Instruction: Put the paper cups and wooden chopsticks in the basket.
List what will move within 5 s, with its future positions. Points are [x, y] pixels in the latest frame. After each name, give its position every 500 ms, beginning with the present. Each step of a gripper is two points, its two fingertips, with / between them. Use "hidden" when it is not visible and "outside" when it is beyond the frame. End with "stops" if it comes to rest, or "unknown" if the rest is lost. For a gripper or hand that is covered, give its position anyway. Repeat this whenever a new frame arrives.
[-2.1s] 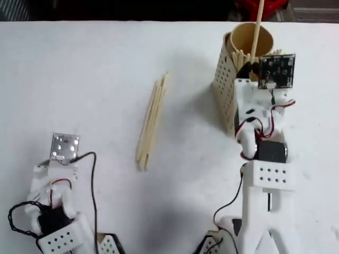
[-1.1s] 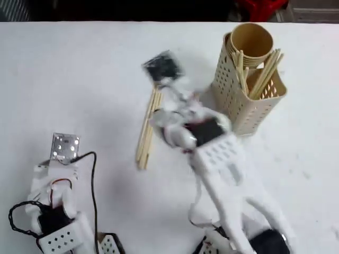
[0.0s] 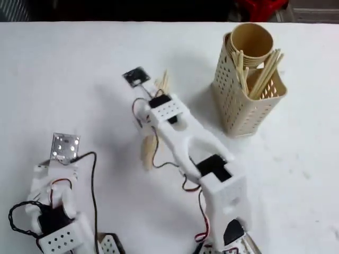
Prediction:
wooden chopstick: [158, 129] [174, 130] [178, 130] [178, 131] [181, 131] [199, 122] [244, 71] [266, 38] [254, 52] [244, 94] [244, 94]
wooden chopstick: [157, 127] [171, 127] stops
wooden chopstick: [155, 128] [168, 127] stops
wooden chopstick: [159, 116] [169, 115] stops
wooden chopstick: [158, 109] [166, 110] stops
wooden chopstick: [153, 124] [162, 125] stops
wooden chopstick: [153, 121] [162, 120] stops
right gripper: [152, 122]/[161, 116] [164, 118]/[173, 114] [177, 120]/[185, 116] [183, 121]/[191, 118] [179, 123]/[186, 120] [195, 112]/[199, 111] [241, 62]/[246, 62] [263, 34]/[269, 35] [255, 46]/[266, 46] [256, 71]/[278, 69] [169, 116]/[181, 109]

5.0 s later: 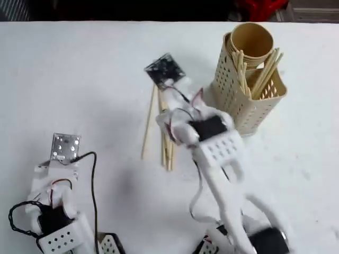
wooden chopstick: [174, 128] [174, 128] [177, 130] [181, 131] [196, 118] [229, 83] [262, 47] hidden [269, 95] stops
right gripper: [169, 116]/[181, 109] [170, 123]/[180, 117] [173, 120]/[180, 116] [175, 117]/[180, 114] [190, 103]/[194, 102] [224, 74]/[229, 74] [258, 45]/[263, 46] [267, 41]/[281, 44] [220, 66]/[238, 64] [174, 100]/[188, 95] [166, 115]/[175, 111]

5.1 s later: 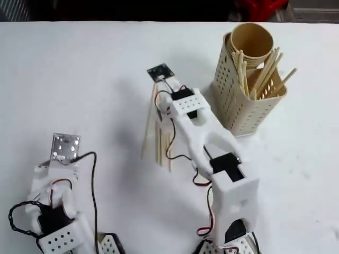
wooden chopstick: [170, 130] [179, 128] [187, 124] [236, 67] [265, 37] [259, 66] [258, 85] stops
right gripper: [167, 116]/[175, 112] [179, 115]/[183, 114] [182, 115]/[186, 114] [232, 64]/[237, 64] [263, 34]/[272, 33] [253, 46]/[273, 44] [215, 76]/[234, 72] [164, 111]/[176, 104] [165, 118]/[175, 113] [166, 121]/[174, 117] [168, 121]/[173, 119]

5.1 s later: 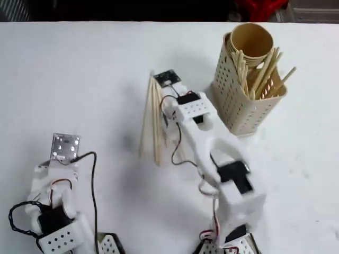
wooden chopstick: [171, 121] [207, 99] [258, 44] [263, 42] [254, 54] [246, 95] stops
wooden chopstick: [159, 110] [155, 110] [155, 110] [155, 110] [155, 110] [155, 110] [155, 110] [155, 110] [155, 110] [156, 111] [154, 115]
wooden chopstick: [158, 125] [158, 125] [158, 125] [158, 125] [158, 125] [158, 125] [158, 125] [158, 125] [158, 125] [159, 126] [163, 133]
right gripper: [168, 121]/[173, 119] [205, 103]/[210, 101] [253, 55]/[260, 55] [260, 46]/[268, 47] [256, 55]/[274, 52] [248, 70]/[268, 69] [205, 101]/[223, 97] [163, 118]/[174, 111] [154, 119]/[163, 113] [155, 117]/[162, 114] [157, 122]/[162, 120]

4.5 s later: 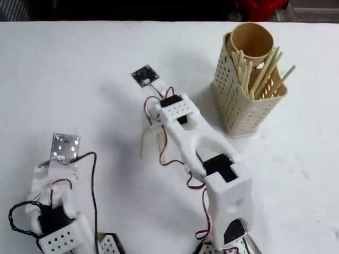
wooden chopstick: [156, 111] [154, 115] [152, 117] [151, 119] [151, 121] [158, 121] [158, 121] [160, 121] [162, 121] [165, 120] [176, 98]
wooden chopstick: [159, 126] [163, 133] [161, 136] [157, 138] [155, 139] [158, 137] stops
wooden chopstick: [156, 122] [154, 123] [151, 123] [147, 124] [144, 124] stops
right gripper: [155, 117]/[162, 114] [157, 122]/[162, 120] [154, 124]/[159, 122] [150, 126]/[156, 123] [150, 124]/[157, 121] [163, 115]/[170, 112] [157, 117]/[165, 113] [158, 117]/[165, 113] [160, 116]/[164, 114] [162, 115]/[165, 114] [175, 103]/[180, 102]

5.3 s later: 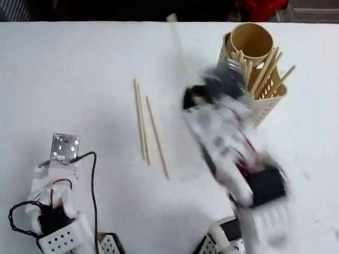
wooden chopstick: [185, 66] [280, 45] [263, 60] [262, 93] stops
wooden chopstick: [158, 137] [158, 137] [158, 137] [158, 137] [158, 137] [158, 137] [159, 137] [167, 132] [190, 115] [239, 70] [268, 43]
right gripper: [191, 87]/[197, 86] [276, 46]/[283, 46] [261, 59]/[274, 58] [266, 83]/[302, 83] [210, 86]/[233, 77] [150, 133]/[163, 124] [153, 135]/[162, 129] [163, 129]/[167, 127] [186, 112]/[191, 110] [235, 70]/[241, 70] [264, 45]/[271, 46]

